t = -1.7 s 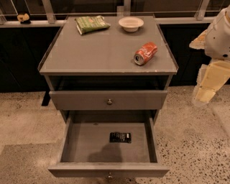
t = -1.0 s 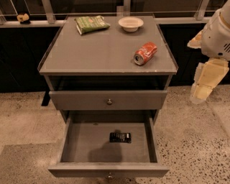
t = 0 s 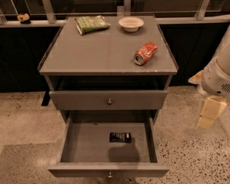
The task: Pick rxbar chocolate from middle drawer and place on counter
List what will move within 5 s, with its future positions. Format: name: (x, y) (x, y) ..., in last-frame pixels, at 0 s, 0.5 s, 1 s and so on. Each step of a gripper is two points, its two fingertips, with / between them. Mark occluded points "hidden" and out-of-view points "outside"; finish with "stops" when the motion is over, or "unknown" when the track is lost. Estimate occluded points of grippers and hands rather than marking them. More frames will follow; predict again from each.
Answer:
robot gripper with yellow fingers: (201, 130)/(189, 81) (203, 129)/(191, 81) (205, 128)/(195, 82) (204, 129)/(197, 86) (198, 136)/(192, 96) (187, 145)/(183, 107) (178, 151)/(173, 112) (172, 156)/(167, 118) (167, 166)/(166, 127) (162, 162)/(160, 125) (156, 158)/(153, 123)

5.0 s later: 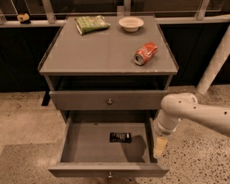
robot gripper with yellow fingers: (156, 158)/(153, 123) (161, 158)/(158, 125) (160, 159)/(159, 127) (157, 159)/(156, 129) (153, 160)/(151, 130) (146, 160)/(144, 130) (138, 158)/(137, 129) (129, 158)/(128, 129) (125, 159)/(124, 130) (124, 158)/(124, 129) (121, 156)/(123, 127)

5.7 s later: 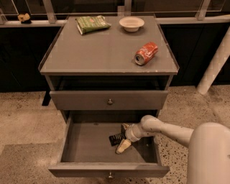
robot gripper with yellow fingers: (118, 152)/(123, 125) (118, 152)/(122, 125) (117, 149)/(122, 125) (116, 149)/(122, 125) (116, 149)/(121, 125) (116, 149)/(121, 125) (116, 149)/(121, 125) (116, 149)/(121, 125) (116, 146)/(121, 126) (117, 142)/(120, 127) (117, 138)/(119, 129)

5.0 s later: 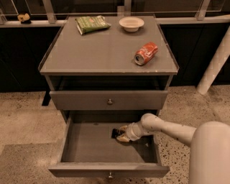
black rxbar chocolate bar: (121, 135) (120, 131) (120, 125) (120, 122) (122, 126) (124, 130) (121, 128) (119, 121) (119, 119) (114, 112) (110, 106)
robot gripper with yellow fingers: (117, 138)/(119, 129) (116, 135)/(117, 125) (115, 129)/(116, 120) (115, 127)/(116, 117) (117, 131)/(118, 120) (119, 135)/(120, 124) (116, 134)/(118, 122) (114, 128)/(115, 115) (115, 126)/(115, 112) (111, 119)/(110, 105) (107, 113)/(106, 98)

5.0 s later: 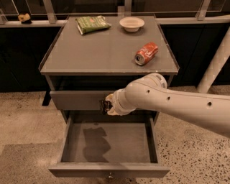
black rxbar chocolate bar: (110, 106) (110, 96) (114, 89) (114, 79) (112, 73) (107, 63) (103, 54) stops
robot gripper with yellow fingers: (107, 113)/(106, 98) (108, 103)/(106, 88) (112, 97)/(109, 81) (113, 86)/(110, 70) (112, 80)/(108, 64) (107, 70)/(102, 54) (103, 61)/(98, 46) stops

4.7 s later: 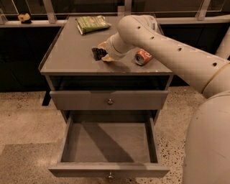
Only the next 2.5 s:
robot gripper with yellow fingers: (102, 59)/(98, 46) (102, 59)/(98, 43) (105, 60)/(97, 34) (105, 60)/(97, 34) (106, 61)/(97, 32) (108, 63)/(96, 28)

